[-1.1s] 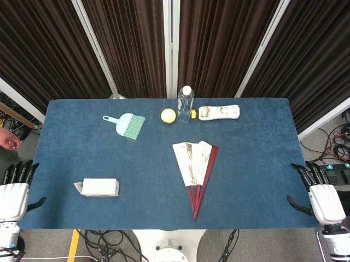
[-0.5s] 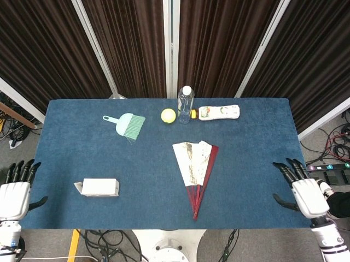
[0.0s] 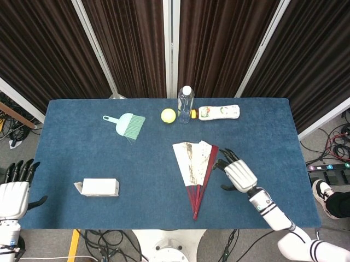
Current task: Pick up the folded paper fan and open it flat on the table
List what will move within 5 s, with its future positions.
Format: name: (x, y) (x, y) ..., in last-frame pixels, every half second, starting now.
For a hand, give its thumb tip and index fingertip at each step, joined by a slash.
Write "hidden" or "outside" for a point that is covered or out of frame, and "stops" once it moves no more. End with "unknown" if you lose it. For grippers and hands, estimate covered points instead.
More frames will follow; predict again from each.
paper folding fan with red ribs: (195, 168) (195, 168) (191, 165) (187, 163) (184, 163) (172, 154) (157, 147) (146, 145) (143, 145) (147, 141) (163, 144)
left robot hand: (47, 196)/(39, 162) (48, 195)/(40, 161) (46, 194)/(38, 160) (58, 186)/(52, 152) (93, 175)/(94, 140) (129, 163)/(131, 132) (141, 162)/(147, 133) (149, 157)/(150, 134) (145, 151)/(142, 135) (132, 146)/(128, 136) (115, 153)/(117, 145)
right robot hand: (221, 186)/(213, 168) (209, 182)/(201, 167) (200, 177)/(193, 167) (194, 173)/(186, 165) (191, 165)/(184, 158) (183, 151)/(177, 144) (168, 143)/(162, 136) (159, 140)/(153, 133) (159, 141)/(154, 134) (166, 142)/(161, 135) (194, 156)/(186, 149)

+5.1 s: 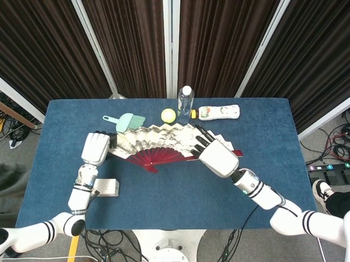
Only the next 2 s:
paper folding fan with red ribs: (167, 145) (173, 150) (178, 155) stops
left robot hand: (112, 154)/(115, 146) (126, 160)/(130, 147) (138, 163)/(144, 148) (131, 164)/(137, 140) (118, 164)/(124, 130)
right robot hand: (200, 159)/(191, 152) (209, 170)/(201, 163) (212, 176)/(205, 167) (225, 178)/(214, 158) (240, 179)/(224, 146)

